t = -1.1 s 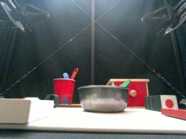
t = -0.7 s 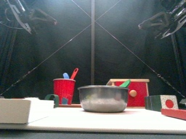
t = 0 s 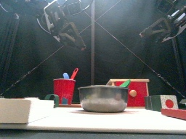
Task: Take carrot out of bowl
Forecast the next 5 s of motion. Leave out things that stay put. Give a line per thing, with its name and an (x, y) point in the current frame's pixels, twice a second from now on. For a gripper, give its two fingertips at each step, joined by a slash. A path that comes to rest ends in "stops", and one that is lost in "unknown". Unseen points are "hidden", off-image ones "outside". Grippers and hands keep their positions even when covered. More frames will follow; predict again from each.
orange toy carrot: (108, 95) (108, 95) (108, 95) (107, 95) (106, 96) (105, 96) (107, 81) (91, 83) (75, 85) (62, 88) (56, 98)
left gripper: (85, 48)/(83, 50) (101, 58)/(99, 66) (106, 77)/(100, 82) (105, 89)/(96, 91) (106, 94)/(95, 94) (106, 97)/(95, 97) (111, 81)/(98, 83) (97, 81)/(83, 84) (83, 80)/(68, 86) (71, 82)/(54, 88) (65, 90)/(44, 97)
right gripper: (140, 34)/(142, 37) (142, 37)/(143, 40) (142, 38)/(143, 41) (143, 40)/(144, 42) (144, 43)/(145, 45) (144, 43)/(145, 45) (143, 43)/(144, 46) (144, 45)/(145, 47) (144, 46)/(146, 49) (145, 48)/(147, 50) (145, 48)/(147, 51)

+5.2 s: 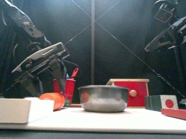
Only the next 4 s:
orange toy carrot: (53, 101) (54, 102) (55, 102) (50, 102) (41, 102) (34, 102) stops
left gripper: (63, 93)/(41, 100) (64, 90)/(44, 99) (65, 88)/(46, 98) (68, 71)/(55, 82) (73, 44)/(69, 57) (76, 21)/(79, 36) (72, 22)/(77, 36) (68, 24)/(74, 37) (65, 24)/(72, 37)
right gripper: (145, 49)/(147, 51) (145, 50)/(147, 52) (145, 50)/(147, 53) (145, 51)/(147, 53) (145, 51)/(147, 53) (144, 49)/(146, 52) (140, 43)/(140, 50) (135, 37)/(134, 47) (132, 33)/(130, 45)

